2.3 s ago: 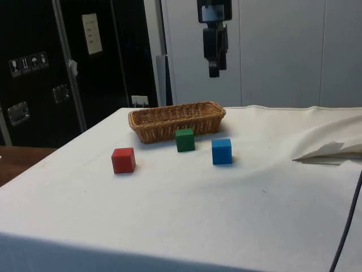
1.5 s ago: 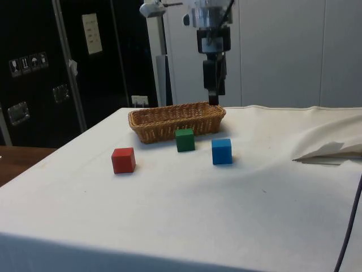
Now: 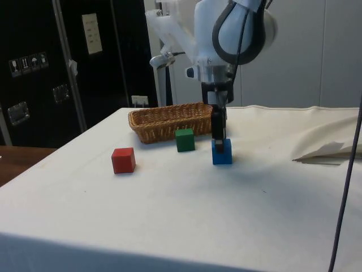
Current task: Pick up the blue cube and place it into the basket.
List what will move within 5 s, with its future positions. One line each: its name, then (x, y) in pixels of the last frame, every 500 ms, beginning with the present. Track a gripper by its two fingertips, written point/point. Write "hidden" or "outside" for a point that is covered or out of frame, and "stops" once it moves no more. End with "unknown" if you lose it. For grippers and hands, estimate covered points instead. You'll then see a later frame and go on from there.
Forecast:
blue cube: (222, 152) (222, 152) (221, 153) (221, 153) (219, 137) (218, 117) (218, 95) (218, 78) (216, 72) (211, 73) (206, 74)
black robot gripper: (219, 152)/(222, 138) (219, 157)/(221, 143) (220, 159)/(221, 148) (221, 159)/(221, 151) (219, 143)/(219, 135) (218, 122)/(219, 116) (218, 100)/(219, 94) (218, 82)/(219, 78) (216, 75)/(218, 72) (210, 76)/(213, 73) (204, 78)/(209, 74)

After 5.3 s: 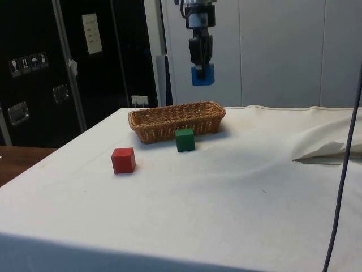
blue cube: (203, 75) (200, 76) (196, 78) (192, 80) (191, 85) (188, 92) (183, 95) (179, 105) (178, 113) (177, 116) (176, 117)
black robot gripper: (201, 78)/(206, 75) (197, 80)/(203, 76) (193, 82)/(200, 78) (188, 83)/(197, 80) (186, 89)/(195, 85) (183, 96)/(193, 92) (178, 98)/(189, 94) (174, 109)/(186, 104) (172, 118)/(185, 113) (168, 119)/(187, 111) (167, 113)/(187, 105)

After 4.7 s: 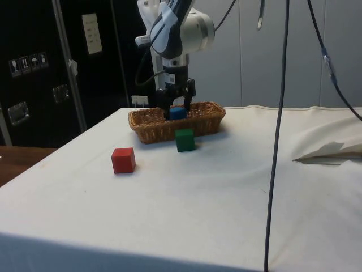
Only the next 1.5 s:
black robot gripper: (167, 119)/(187, 110) (167, 107)/(188, 100) (161, 92)/(183, 86) (152, 78)/(175, 73)

